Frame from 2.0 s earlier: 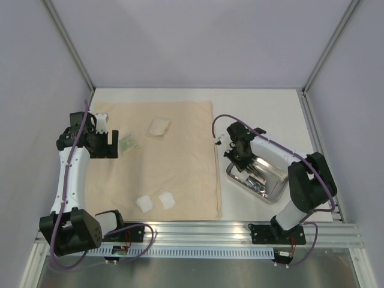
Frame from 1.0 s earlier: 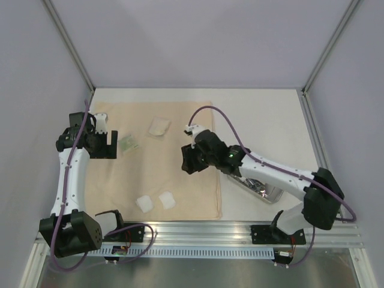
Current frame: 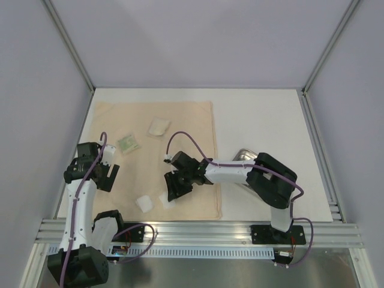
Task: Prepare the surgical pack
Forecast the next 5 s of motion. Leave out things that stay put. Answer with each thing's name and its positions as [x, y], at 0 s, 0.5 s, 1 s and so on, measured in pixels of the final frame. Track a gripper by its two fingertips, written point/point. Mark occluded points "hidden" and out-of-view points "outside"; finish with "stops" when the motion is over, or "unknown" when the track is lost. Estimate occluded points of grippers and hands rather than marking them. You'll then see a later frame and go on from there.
white gauze square: [167, 200] [163, 199] [152, 191] [149, 197] [145, 203] [143, 206] [141, 208] [144, 204] [199, 159] [237, 159] [245, 163]
white gauze square: [145, 203] [145, 203] [145, 203] [144, 204] [144, 205] [142, 207] [141, 208] [143, 205] [199, 159] [237, 159] [245, 163]
robot's left gripper: [86, 181]/[106, 187] [87, 182]/[107, 188] [87, 182]/[107, 187] [87, 182]/[107, 187] [88, 182]/[108, 188] [88, 182]/[108, 188] [88, 182]/[108, 188] [88, 182]/[108, 188] [86, 164]/[106, 170] [90, 145]/[109, 149] [91, 146]/[110, 150]
robot's right gripper: [169, 200]/[175, 197] [169, 199]/[169, 199] [157, 189]/[157, 189] [144, 200]/[144, 200] [146, 200]/[152, 197] [143, 202]/[149, 199] [139, 204]/[145, 202] [143, 203]/[143, 203] [198, 141]/[198, 140] [243, 161]/[243, 161] [246, 159]/[246, 159]

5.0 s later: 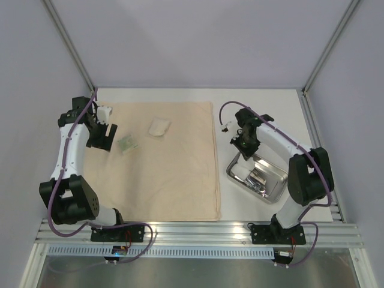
clear plastic supply packet: [128, 144] [128, 144] [128, 144] [128, 144] [128, 144] [128, 144] [128, 144] [128, 144] [130, 144] [137, 146] [151, 149]
robot's left gripper: [91, 146]/[110, 150] [91, 147]/[110, 151] [91, 147]/[110, 151] [92, 147]/[111, 151] [105, 146]/[120, 150] [117, 138]/[130, 147] [121, 141]/[131, 151] [129, 145]/[132, 148] [132, 145]/[132, 145] [138, 146]/[138, 146] [150, 148]/[150, 148]
robot's right gripper: [246, 159]/[246, 158] [245, 156]/[245, 156] [244, 157]/[246, 156] [248, 151]/[252, 147] [249, 167]/[249, 167] [248, 157]/[250, 156] [247, 156]/[249, 156] [248, 156]/[249, 156] [249, 149]/[251, 149] [232, 145]/[238, 142] [183, 154]/[188, 135]

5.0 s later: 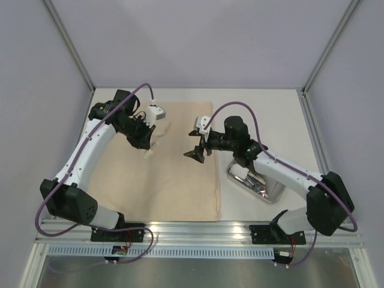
clear plastic supply packet: [151, 149] [153, 153] [154, 156] [166, 151] [236, 163] [257, 176] [260, 176] stops
robot's left gripper: [150, 148]/[150, 148] [152, 153]/[152, 153] [153, 154]/[153, 154] [140, 142]/[153, 154] [131, 131]/[147, 143] [131, 133]/[148, 145] [131, 135]/[147, 147] [129, 135]/[146, 147] [129, 133]/[146, 145] [142, 125]/[155, 135] [152, 116]/[163, 122]
robot's right gripper: [183, 154]/[188, 135] [163, 160]/[164, 140] [158, 157]/[158, 149] [173, 152]/[173, 152] [240, 165]/[240, 165] [258, 177]/[258, 177] [262, 177]/[262, 177] [261, 171]/[270, 184] [275, 156]/[288, 172] [267, 143]/[286, 154] [255, 140]/[276, 147]

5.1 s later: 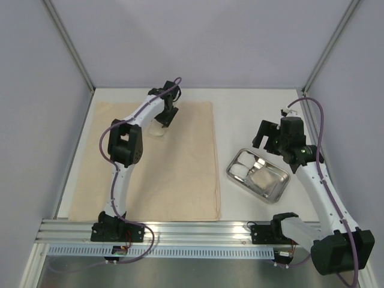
clear plastic supply packet: [158, 127] [157, 128] [158, 128] [163, 125] [164, 132] [171, 134] [215, 137] [247, 166] [250, 165] [271, 164] [278, 171]
robot's left gripper: [152, 120]/[163, 126] [153, 127]/[162, 130] [160, 131]/[160, 131] [166, 125]/[166, 125] [166, 130]/[166, 130] [166, 131]/[167, 132] [153, 126]/[169, 136] [152, 132]/[167, 142] stops
robot's right gripper: [254, 141]/[275, 147] [252, 142]/[272, 148] [233, 142]/[252, 143] [192, 127]/[205, 123] [171, 127]/[179, 126] [170, 125]/[171, 125] [225, 128]/[225, 128] [253, 162]/[253, 162] [255, 159]/[255, 159] [279, 156]/[279, 156] [287, 161]/[287, 161]

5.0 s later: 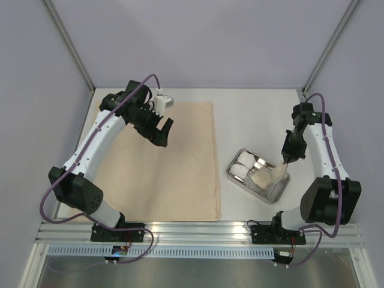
clear plastic supply packet: [279, 172] [278, 176] [278, 181] [277, 182] [275, 181] stops
robot's left gripper: [153, 134]/[167, 145] [153, 134]/[167, 145] [153, 134]/[167, 145] [153, 134]/[167, 145] [152, 134]/[166, 145] [152, 134]/[166, 145] [151, 134]/[165, 145] [150, 135]/[164, 146] [145, 132]/[160, 144] [135, 133]/[152, 145] [134, 134]/[151, 147]
robot's right gripper: [286, 163]/[286, 163] [287, 170]/[287, 170] [285, 172]/[285, 172] [269, 172]/[277, 174] [271, 161]/[273, 162] [273, 178]/[273, 178] [274, 172]/[274, 172] [278, 172]/[278, 172] [284, 152]/[291, 157] [290, 159]/[305, 172] [282, 179]/[288, 187]

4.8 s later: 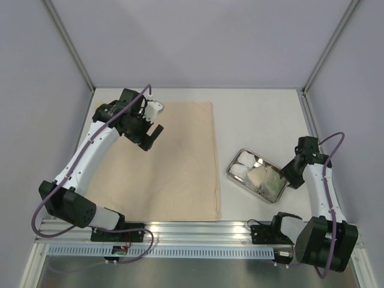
white gauze square: [246, 160] [246, 160] [245, 157] [249, 152] [244, 147] [226, 140] [191, 139] [156, 148] [134, 163] [129, 168] [129, 168]
white gauze square: [246, 160] [246, 160] [245, 157] [249, 152] [244, 147] [226, 140] [191, 139] [156, 148] [134, 163] [129, 168] [129, 168]
white gauze square: [239, 171] [239, 171] [238, 169] [239, 161] [233, 156] [218, 150] [189, 151] [159, 161] [139, 175] [135, 181] [135, 181]
clear plastic supply packet: [258, 176] [258, 176] [256, 173] [255, 168] [250, 163] [235, 154] [204, 149] [173, 153] [152, 163] [146, 168] [146, 168]
clear plastic supply packet: [273, 182] [272, 182] [271, 179] [269, 175] [264, 170] [248, 160] [218, 149] [186, 149] [164, 156] [159, 159] [160, 159]
stainless steel tray: [258, 175] [258, 175] [256, 173] [256, 168] [251, 163] [236, 155] [203, 147] [171, 151] [152, 162] [147, 167] [147, 167]
robot's left gripper: [134, 134]/[151, 147] [135, 134]/[151, 147] [136, 132]/[152, 145] [136, 133]/[152, 146] [136, 132]/[152, 145] [138, 133]/[154, 146] [128, 141]/[144, 152] [114, 148]/[132, 156] [107, 147]/[126, 155] [105, 145]/[125, 153] [103, 144]/[123, 152]
robot's right gripper: [282, 179]/[288, 185] [281, 189]/[285, 193] [280, 185]/[283, 187] [277, 185]/[278, 186] [272, 179]/[272, 179] [267, 168]/[267, 168] [236, 155]/[237, 155] [193, 149]/[194, 149] [172, 156]/[174, 156] [168, 143]/[182, 140] [207, 117]/[223, 117]

